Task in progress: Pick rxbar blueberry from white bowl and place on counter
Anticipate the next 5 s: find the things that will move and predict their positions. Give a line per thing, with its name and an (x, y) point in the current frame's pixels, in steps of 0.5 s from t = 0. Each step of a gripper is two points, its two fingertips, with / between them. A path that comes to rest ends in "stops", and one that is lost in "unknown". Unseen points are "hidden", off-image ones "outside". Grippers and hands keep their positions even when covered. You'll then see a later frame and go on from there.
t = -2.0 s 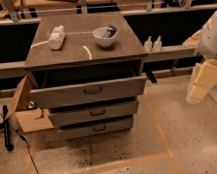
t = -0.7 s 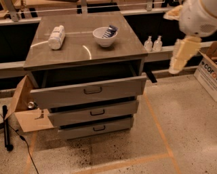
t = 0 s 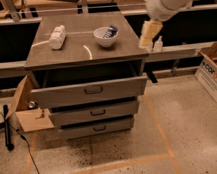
robot gripper with yellow fingers: (143, 47)/(139, 0) (129, 39)/(124, 0) (128, 38)/(123, 0) (128, 34)/(125, 0) (126, 29)/(123, 0) (122, 25)/(119, 0) (117, 23)/(113, 0) (109, 26)/(105, 0) (106, 31)/(103, 0) (109, 35)/(104, 0) (112, 38)/(106, 0)

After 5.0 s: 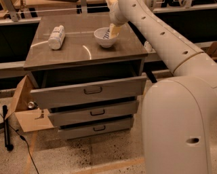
robot gripper with yellow fingers: (112, 38)/(106, 0) (110, 39)/(105, 0) (107, 39)/(102, 2) (106, 40)/(102, 4) (106, 40)/(107, 4) (107, 40)/(110, 5) (107, 40)/(114, 6) (107, 40)/(113, 9) (106, 39)/(110, 17) (106, 33)/(108, 26) (105, 27)/(106, 24)

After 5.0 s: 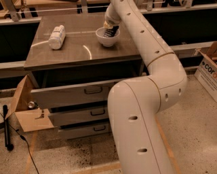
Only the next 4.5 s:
dark blue snack bar: (111, 32) (110, 27) (111, 21) (113, 15) (115, 9) (121, 16) (126, 22) (127, 25) (127, 26) (124, 31)
robot gripper with yellow fingers: (105, 27)/(106, 24) (104, 18)/(105, 16) (106, 11)/(107, 10) (110, 5)/(111, 5) (113, 0)/(115, 0) (118, 6)/(119, 5) (122, 13)/(123, 11) (123, 16)/(124, 15) (123, 18)/(125, 16) (121, 27)/(126, 6)

